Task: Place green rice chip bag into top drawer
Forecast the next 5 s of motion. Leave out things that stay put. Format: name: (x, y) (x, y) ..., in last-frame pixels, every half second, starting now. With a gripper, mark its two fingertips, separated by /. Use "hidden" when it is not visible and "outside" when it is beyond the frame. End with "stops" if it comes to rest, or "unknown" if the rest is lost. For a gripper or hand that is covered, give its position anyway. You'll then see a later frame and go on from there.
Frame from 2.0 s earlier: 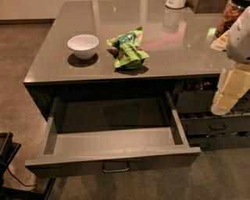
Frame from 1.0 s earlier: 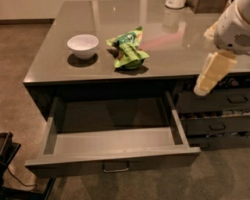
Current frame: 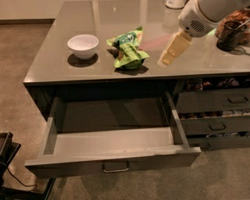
green rice chip bag: (129, 48) (129, 48) (129, 48) (129, 48) (129, 48) (129, 48) (129, 48) (129, 44) (126, 44) (128, 44) (133, 45)
robot gripper with tan fingers: (161, 64)/(179, 18) (150, 69)/(171, 25) (138, 71)/(158, 30) (129, 72)/(148, 34) (123, 73)/(140, 37) (120, 71)/(137, 37) (119, 63)/(134, 41) (123, 57)/(129, 46) (124, 54)/(127, 47) (126, 54)/(129, 47) (132, 54)/(135, 46)

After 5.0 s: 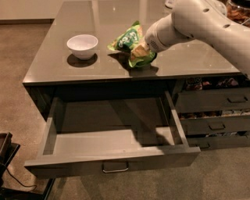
green rice chip bag: (133, 45) (136, 45) (134, 46) (136, 51) (139, 58) (144, 71) (140, 79) (130, 103) (122, 123) (119, 128) (117, 128)
robot gripper with tan fingers: (132, 54)/(135, 46) (137, 52)/(140, 44) (136, 53)/(139, 45) (142, 58)/(144, 47) (152, 65)/(153, 52) (164, 79)/(163, 63) (159, 87)/(157, 71) (148, 111)/(145, 96) (138, 131)/(134, 118) (133, 136)/(130, 124) (129, 135)/(127, 125)

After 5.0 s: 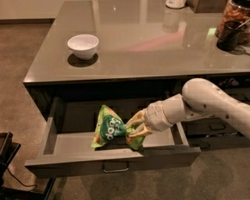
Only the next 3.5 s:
green rice chip bag: (117, 128) (115, 126) (112, 125) stops
robot gripper with tan fingers: (129, 135)/(127, 125) (126, 133)/(124, 123) (123, 133)/(122, 124) (122, 132)/(121, 124) (122, 132)/(121, 124) (124, 142)/(120, 115) (130, 149)/(123, 105) (130, 148)/(123, 103)

